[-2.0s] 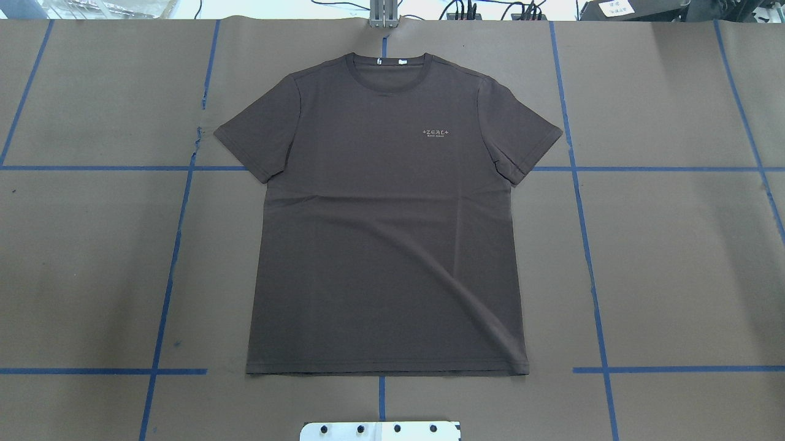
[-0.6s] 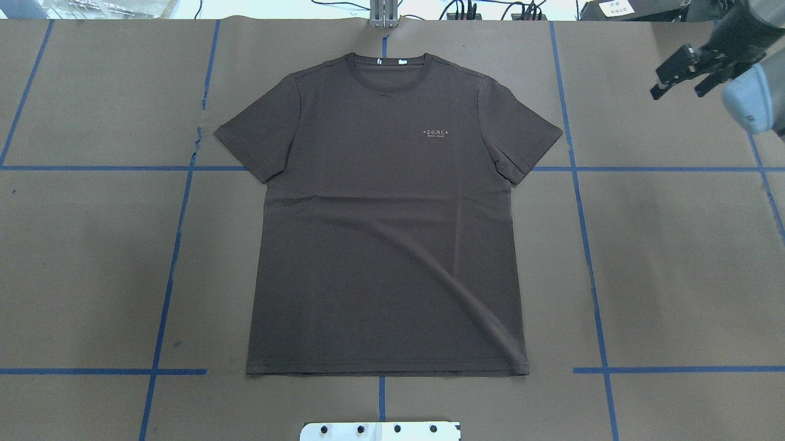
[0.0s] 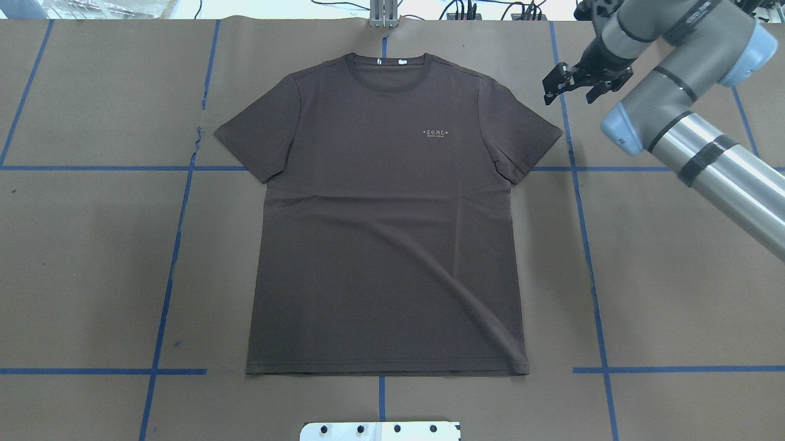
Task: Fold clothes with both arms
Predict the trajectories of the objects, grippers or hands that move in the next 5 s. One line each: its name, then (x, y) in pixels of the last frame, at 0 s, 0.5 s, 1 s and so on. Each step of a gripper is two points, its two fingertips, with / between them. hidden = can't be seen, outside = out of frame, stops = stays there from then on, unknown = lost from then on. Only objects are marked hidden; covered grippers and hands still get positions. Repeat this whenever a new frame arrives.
robot's left gripper: outside outside outside outside outside outside outside outside outside outside (96, 70)/(140, 70)
robot's right gripper: (546, 103)/(585, 101) (533, 117)/(571, 115) (534, 129)/(572, 126) (537, 134)/(572, 132) (545, 135)/(565, 134) (547, 133)/(548, 133) (508, 102)/(509, 102) (452, 97)/(453, 96) (432, 108)/(453, 102) (428, 107)/(469, 104) (490, 103)/(536, 107)

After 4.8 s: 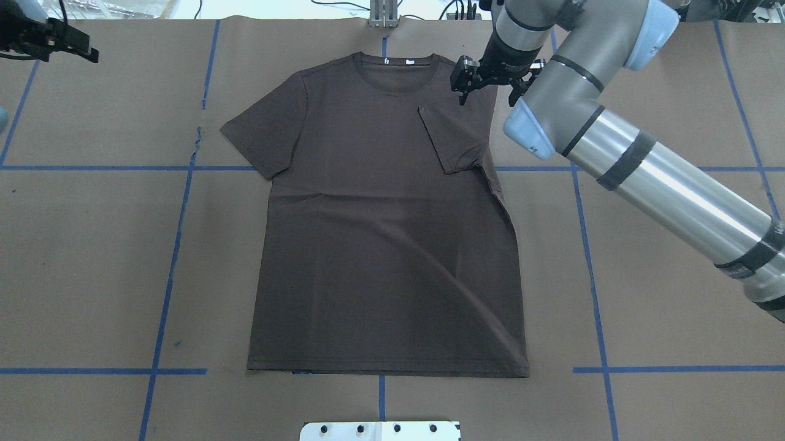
robot's left gripper: (51, 56)/(97, 58) (165, 101)/(207, 97) (206, 125)/(246, 120) (207, 128)/(246, 124) (207, 129)/(243, 125) (209, 130)/(241, 126) (215, 129)/(236, 127) (229, 127)/(230, 127) (253, 114)/(254, 113) (309, 98)/(310, 98) (341, 108)/(342, 107)
robot's right gripper: (464, 103)/(510, 104) (513, 103)/(561, 109) stops

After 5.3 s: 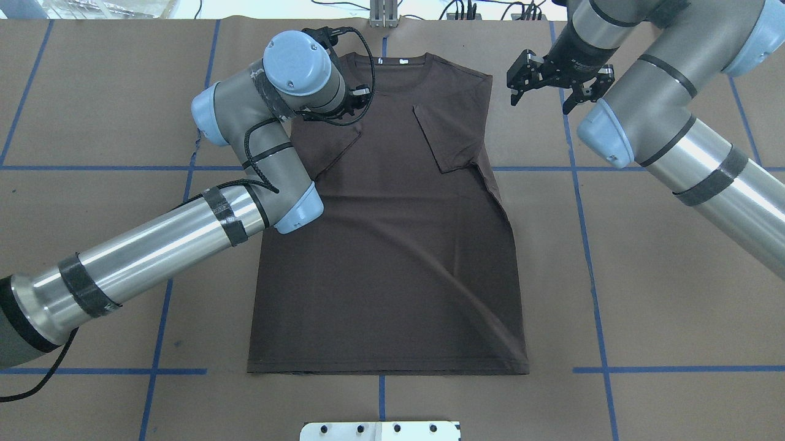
robot's left gripper: (342, 113)/(350, 111) (328, 123)/(370, 113) (265, 146)/(313, 146) (228, 160)/(278, 164) (227, 161)/(277, 164) (228, 160)/(278, 163) (228, 160)/(278, 163) (228, 160)/(278, 163) (228, 160)/(278, 163) (219, 175)/(269, 172) (228, 284)/(275, 268)
robot's right gripper: (514, 103)/(561, 111) (514, 119)/(562, 127) (520, 199)/(567, 210) (498, 277)/(544, 290) (489, 323)/(535, 335) (501, 349)/(549, 360) (505, 360)/(550, 369) (506, 365)/(543, 372) (519, 368)/(524, 369) (516, 360)/(517, 361) (510, 349)/(511, 349)

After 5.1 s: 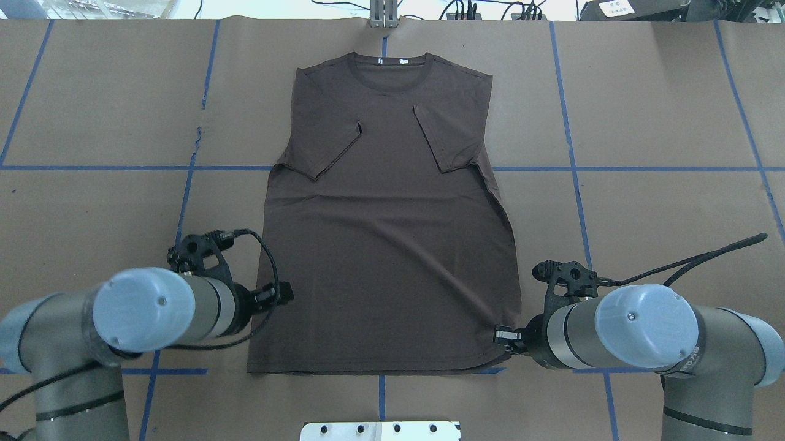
dark brown T-shirt: (386, 221) (386, 221) (386, 221) (386, 221) (386, 221) (385, 222) (385, 223) (384, 226) (381, 241) (377, 256) (374, 256)
robot's left gripper: (236, 314)/(283, 297) (244, 373)/(289, 352) (238, 374)/(282, 354) (238, 374)/(278, 356) (248, 367)/(271, 356) (250, 365)/(267, 357) (258, 360)/(260, 359) (255, 364)/(257, 363) (248, 420)/(249, 420) (235, 433)/(236, 432) (225, 349)/(227, 349)
robot's right gripper: (509, 348)/(510, 348) (503, 346)/(504, 347) (502, 348)/(503, 348) (501, 347)/(503, 348) (502, 346)/(503, 347) (503, 345)/(504, 345) (503, 345)/(504, 345) (510, 346)/(512, 346) (548, 384)/(549, 384) (550, 392)/(551, 393) (530, 303)/(531, 304)

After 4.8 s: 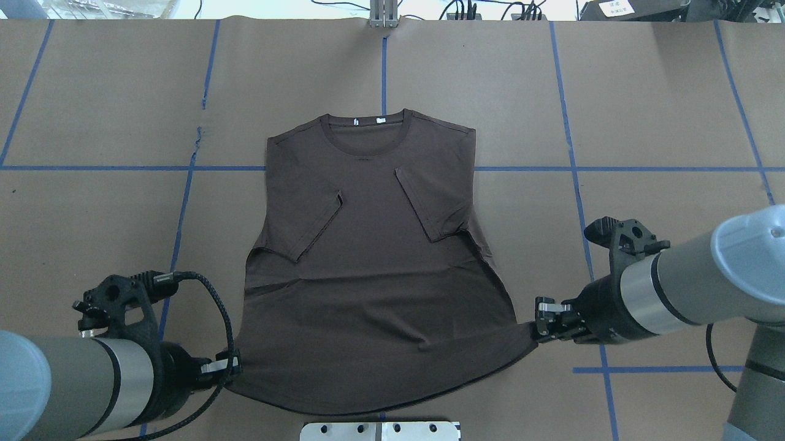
dark brown T-shirt: (374, 266) (372, 237) (371, 219) (370, 208) (369, 202) (370, 199) stops
robot's left gripper: (228, 377)/(230, 376) (230, 294)/(232, 294) (234, 212)/(236, 212) (228, 169)/(230, 169) (231, 154)/(232, 154) (247, 146)/(248, 146) (249, 136)/(250, 136) (243, 127)/(244, 126) (244, 126)/(246, 126) (245, 126)/(248, 125) (227, 126)/(268, 120)
robot's right gripper: (536, 337)/(537, 338) (507, 238)/(508, 238) (492, 188)/(493, 189) (493, 154)/(494, 155) (488, 128)/(489, 129) (484, 124)/(485, 124) (482, 123)/(483, 124) (482, 122)/(483, 122) (484, 111)/(485, 112) (475, 110)/(486, 116) (462, 105)/(499, 122)

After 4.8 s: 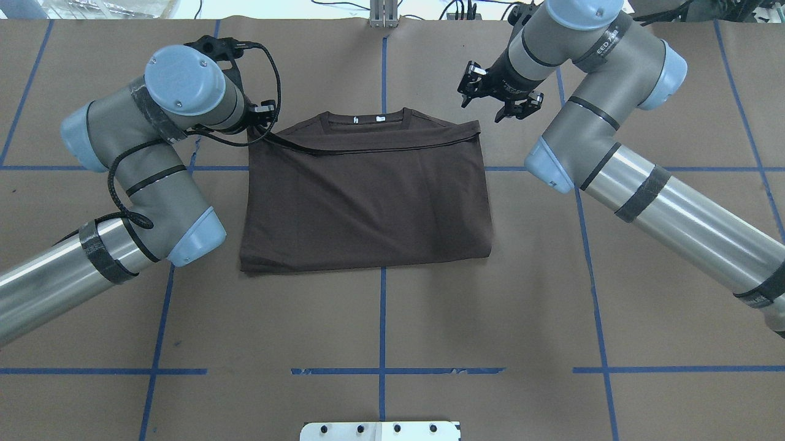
dark brown T-shirt: (368, 194) (368, 194) (368, 194) (368, 194) (369, 194) (389, 206) (448, 256) (486, 299) stops
robot's left gripper: (232, 126)/(263, 121) (230, 126)/(276, 119) (229, 123)/(277, 115) (228, 122)/(277, 114) (227, 121)/(276, 114) (229, 120)/(278, 113) (233, 122)/(281, 115) (238, 127)/(286, 119) (275, 201)/(322, 187) (309, 286)/(350, 263) (321, 330)/(359, 305)
robot's right gripper: (465, 105)/(495, 118) (469, 152)/(510, 168) (470, 216)/(509, 226) (467, 232)/(501, 241) (479, 241)/(482, 241) (506, 255)/(507, 255) (571, 344)/(571, 344) (591, 411)/(600, 413) (560, 347)/(603, 359) (547, 277)/(595, 296) (545, 264)/(592, 284)

